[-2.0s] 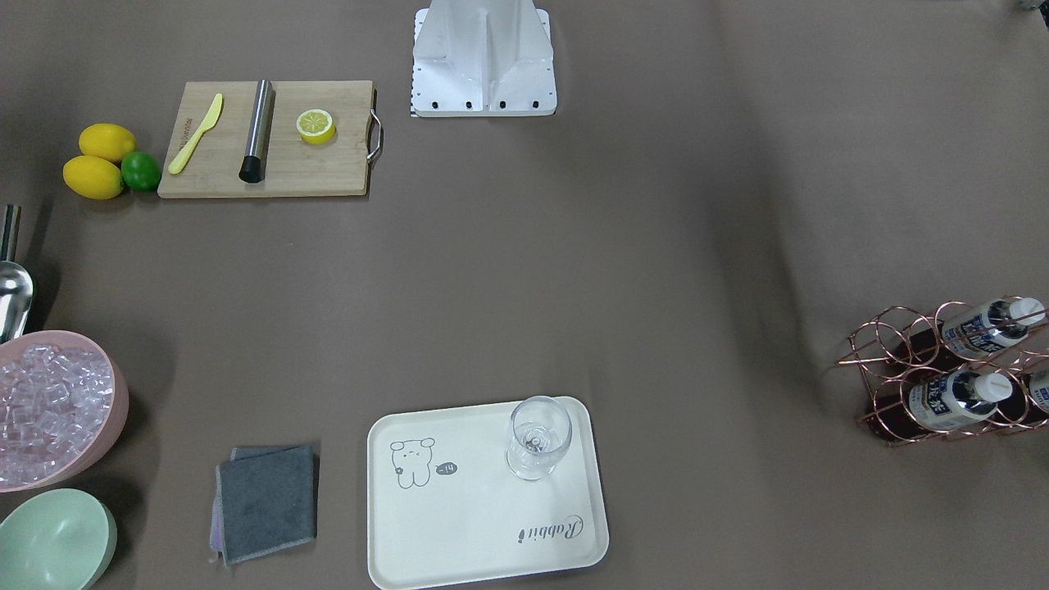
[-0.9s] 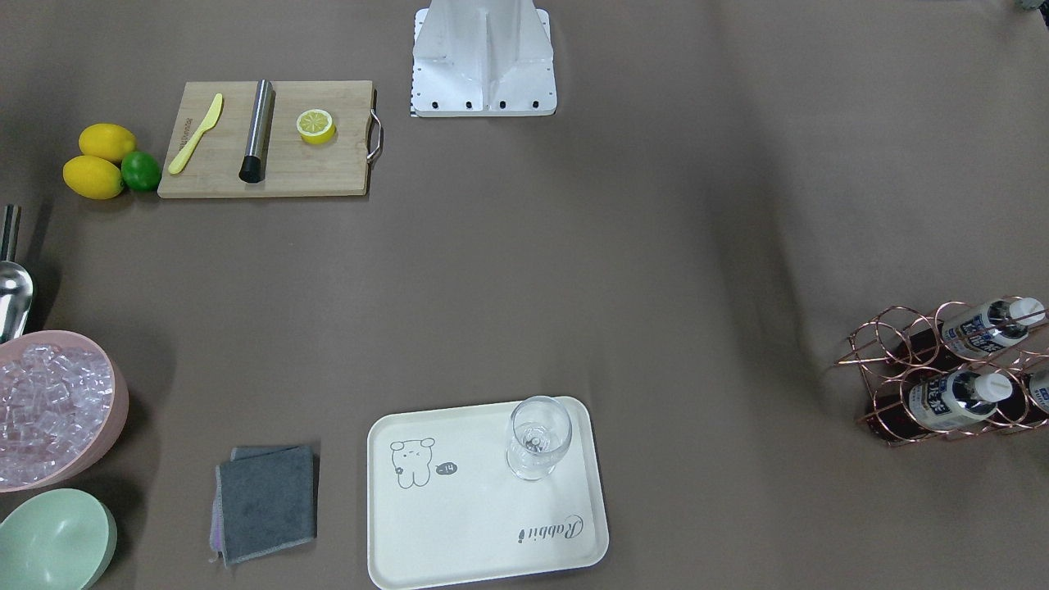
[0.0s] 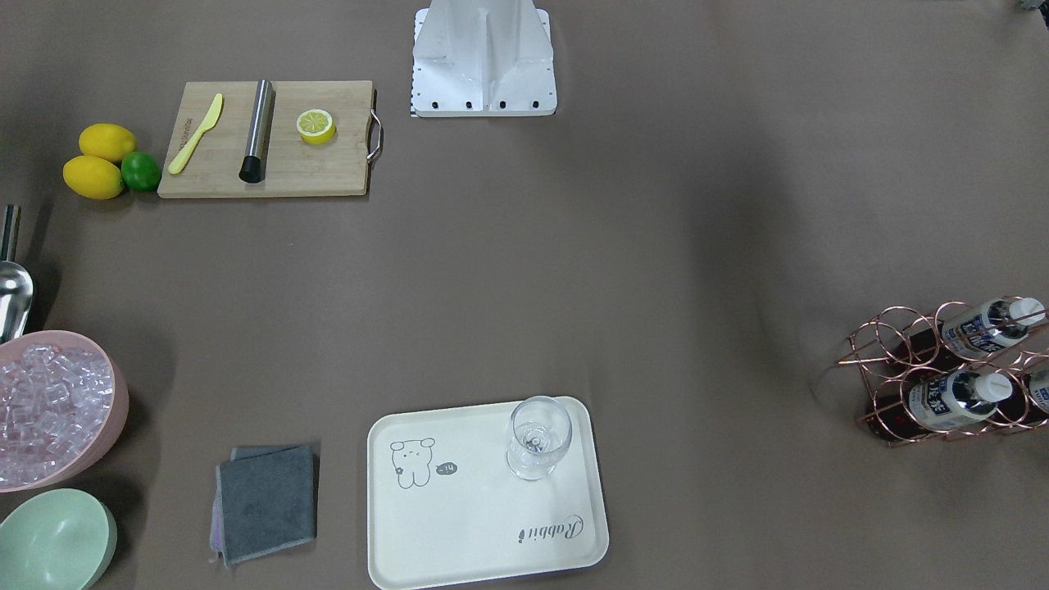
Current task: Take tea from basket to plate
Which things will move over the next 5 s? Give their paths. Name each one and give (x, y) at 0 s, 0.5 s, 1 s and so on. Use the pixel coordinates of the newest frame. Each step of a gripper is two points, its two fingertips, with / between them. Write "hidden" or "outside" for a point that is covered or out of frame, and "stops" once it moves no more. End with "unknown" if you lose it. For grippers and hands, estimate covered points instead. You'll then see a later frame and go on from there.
copper wire basket: (974, 367) (974, 367) (974, 367) (974, 367) (974, 367) (974, 367) (974, 367) (974, 367) (974, 367) (973, 363) (966, 334)
white-capped tea bottle: (938, 405) (938, 405) (938, 405) (938, 405) (938, 405) (938, 405) (938, 405) (938, 405) (938, 405) (937, 401) (932, 375)
white-capped tea bottle: (967, 336) (967, 336) (967, 336) (967, 336) (967, 336) (967, 336) (967, 336) (967, 336) (967, 336) (967, 332) (967, 303)
white-capped tea bottle: (1039, 393) (1039, 393) (1039, 393) (1039, 393) (1039, 393) (1039, 393) (1039, 393) (1039, 393) (1039, 393) (1039, 390) (1038, 362)

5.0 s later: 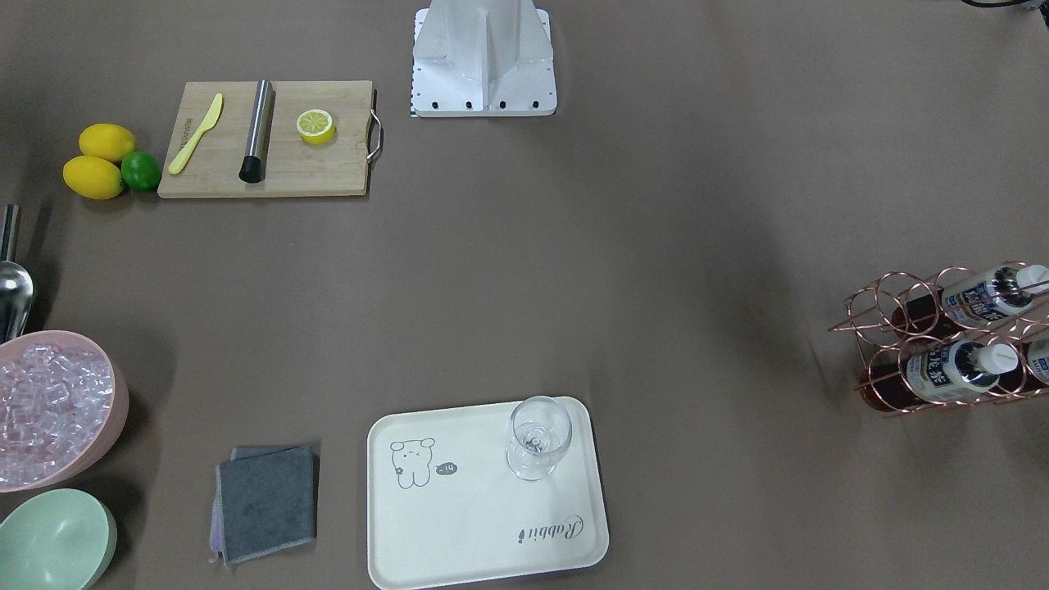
copper wire basket: (967, 334) (935, 323) (902, 312) (861, 301) (797, 289) (730, 273) (658, 253) (587, 233) (535, 227) (512, 224) (504, 223)
white-capped tea bottle: (934, 375) (893, 360) (851, 345) (802, 329) (736, 313) (669, 297) (600, 282) (531, 267) (475, 257) (450, 254) (442, 253)
white-capped tea bottle: (969, 303) (936, 290) (903, 278) (862, 265) (805, 254) (740, 239) (666, 218) (591, 198) (535, 193) (511, 192) (502, 192)
white-capped tea bottle: (1039, 362) (1011, 354) (983, 346) (943, 338) (877, 331) (808, 315) (736, 288) (663, 261) (605, 251) (580, 247) (571, 246)
robot's left gripper: outside outside (1044, 246)/(1031, 229) (968, 231)/(960, 215) (891, 221)/(885, 206) (823, 204)/(817, 190) (735, 191)/(728, 177) (628, 169)/(622, 156) (553, 146)/(549, 134) (505, 137)/(501, 125) (502, 142)/(499, 130)

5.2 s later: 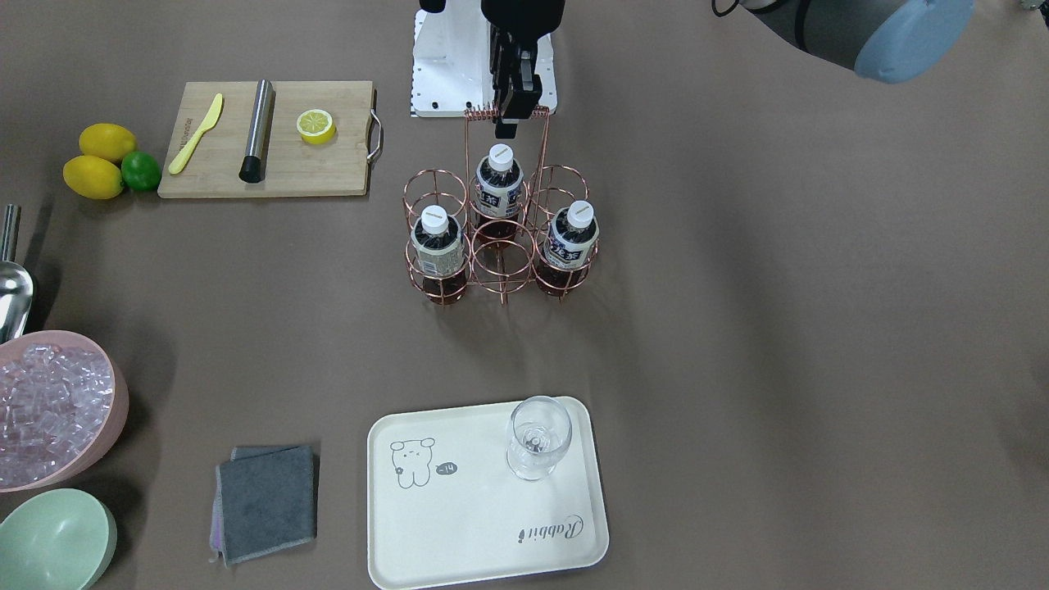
robot's right gripper: outside (92, 256)/(15, 307) (211, 277)/(139, 324) (299, 257)/(231, 302) (329, 220)/(265, 270) (374, 196)/(317, 245) (394, 193)/(338, 241) (426, 196)/(371, 242) (438, 181)/(383, 228) (450, 195)/(395, 239) (453, 205)/(406, 243)

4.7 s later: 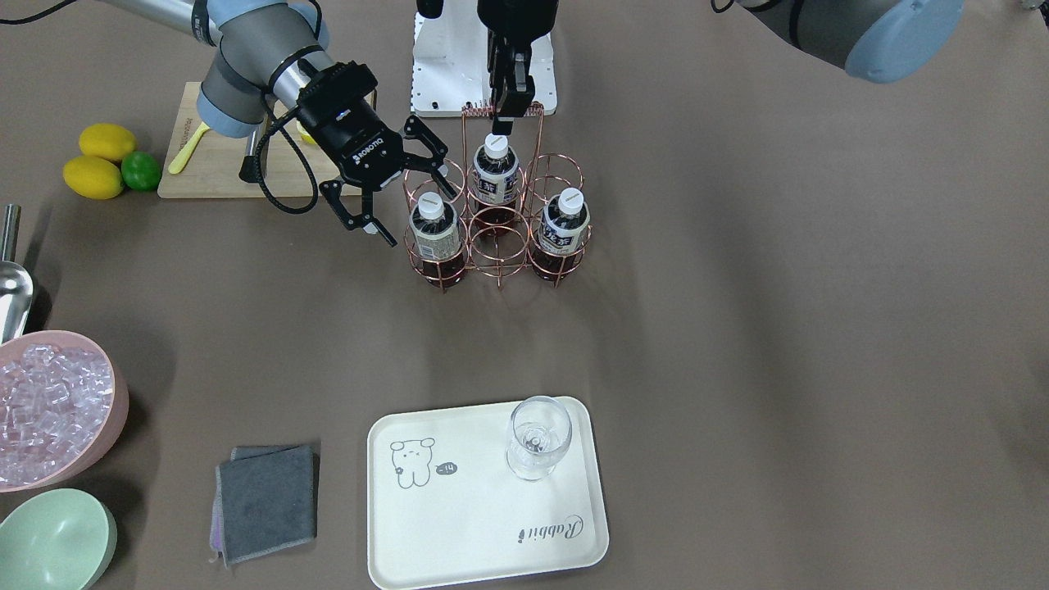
copper wire basket: (497, 211) (497, 211) (498, 210) (499, 209) (500, 208) (499, 216) (497, 225) (514, 238) (579, 262) (643, 286) (742, 291)
white-capped tea bottle: (436, 238) (435, 238) (434, 226) (433, 213) (433, 200) (392, 201) (350, 201) (322, 230) (332, 332) (341, 434) (367, 453)
white-capped tea bottle: (495, 180) (495, 180) (497, 180) (498, 179) (500, 179) (499, 187) (497, 195) (514, 207) (579, 228) (644, 249) (743, 253)
white-capped tea bottle: (561, 233) (561, 233) (561, 233) (562, 233) (562, 233) (563, 241) (565, 249) (585, 263) (657, 288) (729, 313) (826, 314)
robot's left gripper: (498, 138)/(496, 126) (499, 137)/(497, 125) (500, 138)/(498, 126) (501, 138)/(499, 126) (502, 138)/(499, 126) (503, 139)/(500, 127) (511, 145)/(508, 133) (526, 151)/(522, 139) (566, 164)/(562, 151) (693, 198)/(686, 184) (890, 221)/(875, 205)
robot's right gripper: (452, 199)/(398, 243) (451, 211)/(417, 239) (452, 210)/(421, 236) (448, 211)/(429, 228) (445, 172)/(425, 190) (431, 130)/(411, 148) (380, 118)/(357, 137) (286, 171)/(259, 191) (268, 264)/(237, 286) (327, 404)/(293, 427) (404, 427)/(373, 447)

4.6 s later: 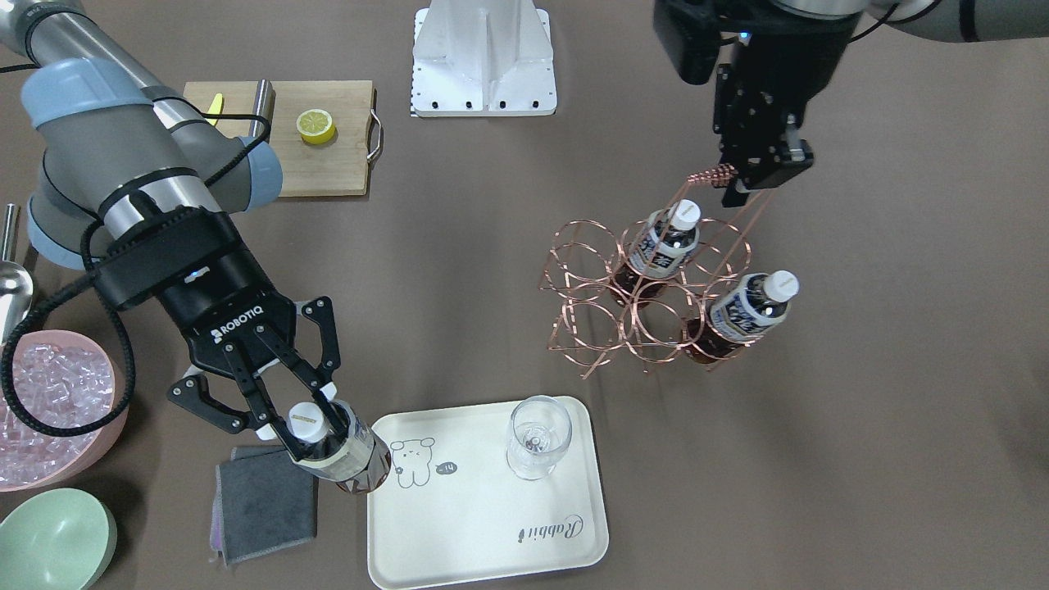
copper wire basket: (652, 290) (757, 291) (862, 291) (938, 297) (950, 313) (962, 330) (969, 339) stops
white-capped tea bottle: (343, 449) (371, 454) (400, 459) (420, 462) stops
white-capped tea bottle: (654, 252) (759, 253) (864, 254) (940, 260) (955, 279) (970, 298) (976, 309) stops
white-capped tea bottle: (739, 316) (841, 314) (943, 311) (1016, 316) (1026, 337) (1035, 358) (1040, 371) stops
robot's left gripper: (719, 204)/(711, 189) (922, 220)/(906, 204) outside outside outside outside outside stops
robot's right gripper: (335, 419)/(301, 443) (412, 426)/(382, 445) (432, 440)/(404, 458) (430, 451)/(402, 467) (432, 452)/(405, 468) (450, 433)/(390, 470) (444, 388)/(367, 439) (335, 269)/(252, 312) (166, 240)/(83, 261) outside outside

